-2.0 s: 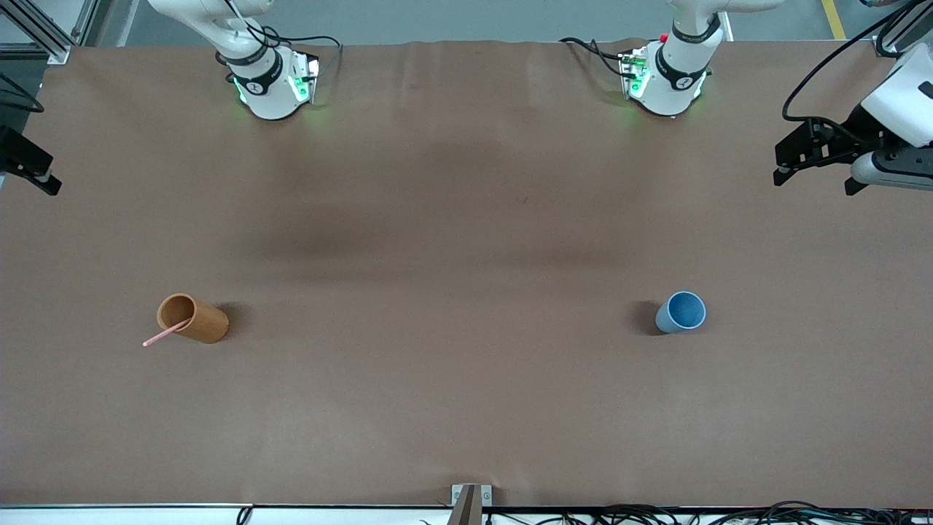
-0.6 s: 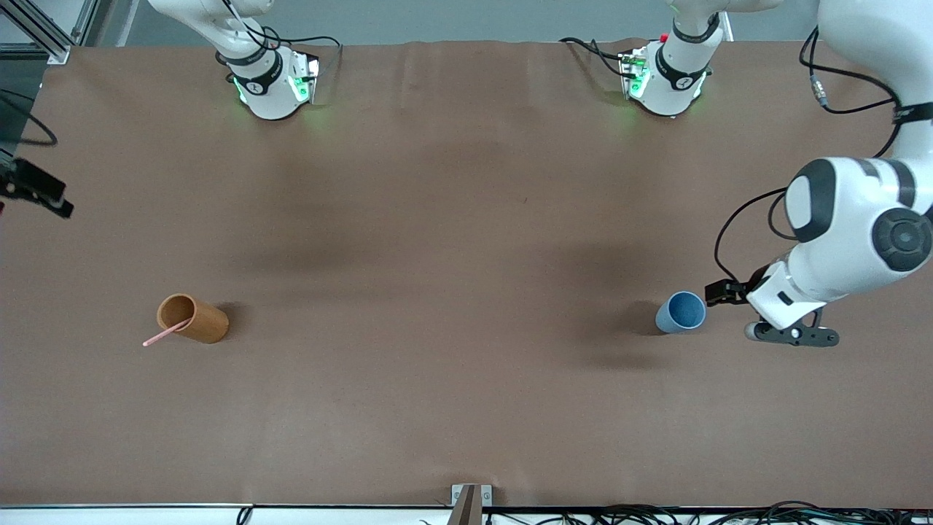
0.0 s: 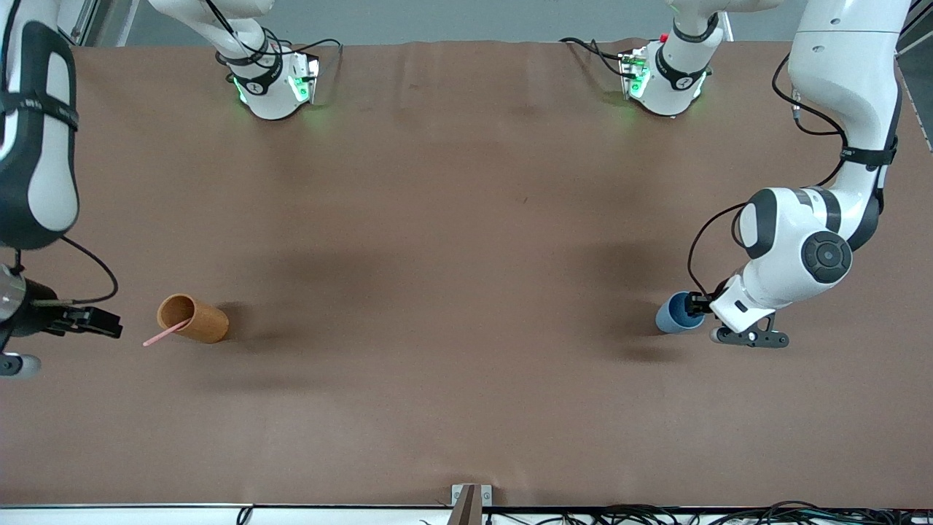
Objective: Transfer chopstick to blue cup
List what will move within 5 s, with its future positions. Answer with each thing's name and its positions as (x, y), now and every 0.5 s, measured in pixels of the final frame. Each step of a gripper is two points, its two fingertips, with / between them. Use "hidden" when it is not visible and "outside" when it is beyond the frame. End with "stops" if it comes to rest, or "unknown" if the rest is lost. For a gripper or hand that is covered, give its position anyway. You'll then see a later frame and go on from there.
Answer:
blue cup: (679, 312) (683, 313) (649, 304) (530, 276) (496, 287) (486, 294) stops
pink chopstick: (173, 330) (173, 330) (173, 330) (173, 330) (173, 330) (139, 309) (149, 285) (285, 291) (425, 301) (480, 297) (483, 285)
robot's left gripper: (689, 313)/(716, 316) (698, 320)/(700, 321) (681, 303)/(683, 303) (544, 271)/(546, 271) (502, 283)/(503, 282) (499, 290)/(501, 289) (495, 292)/(502, 289) (510, 295)/(545, 284) (634, 270)/(686, 267) (740, 217)/(800, 228) (760, 180)/(824, 192)
robot's right gripper: (65, 330)/(116, 332) (113, 338)/(146, 339) (128, 344)/(151, 346) (135, 344)/(150, 345) (144, 343)/(148, 343) (82, 321)/(88, 321) (88, 280)/(95, 280) (261, 275)/(268, 274) (415, 297)/(420, 297) (466, 288)/(471, 288) (461, 277)/(466, 276)

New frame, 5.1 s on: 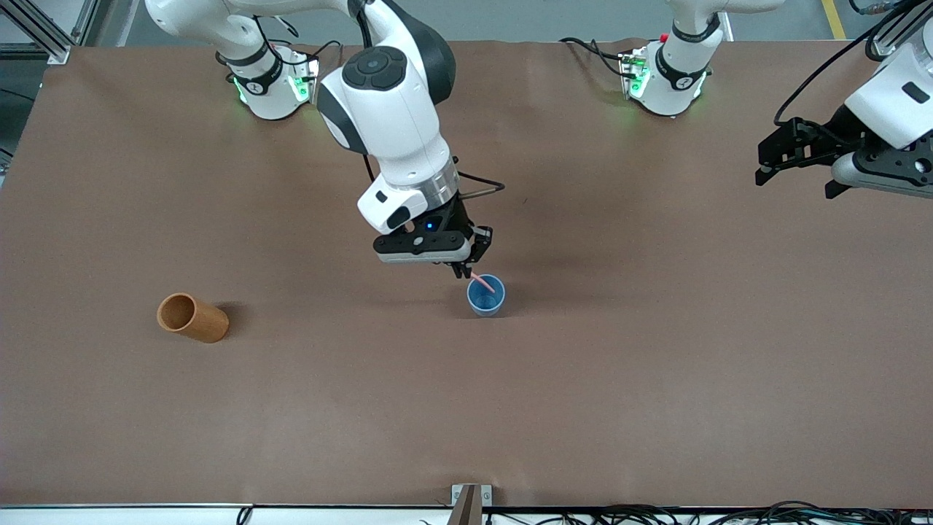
pink chopstick: (483, 283) (485, 276) (485, 272) (480, 277) (479, 288) (481, 295) (471, 305) stops
robot's left gripper: (760, 181)/(824, 193) (759, 180)/(822, 192) (759, 180)/(823, 192) (759, 180)/(823, 192) (767, 182)/(833, 192) (777, 183)/(843, 193) stops
robot's right gripper: (462, 275)/(467, 274) (468, 269)/(473, 268) (470, 262)/(474, 262) (464, 267)/(469, 267) (468, 280)/(473, 279) (472, 285)/(480, 284) (447, 290)/(491, 287) (330, 291)/(386, 298) (134, 263)/(196, 275) outside/(66, 216) outside/(25, 161)

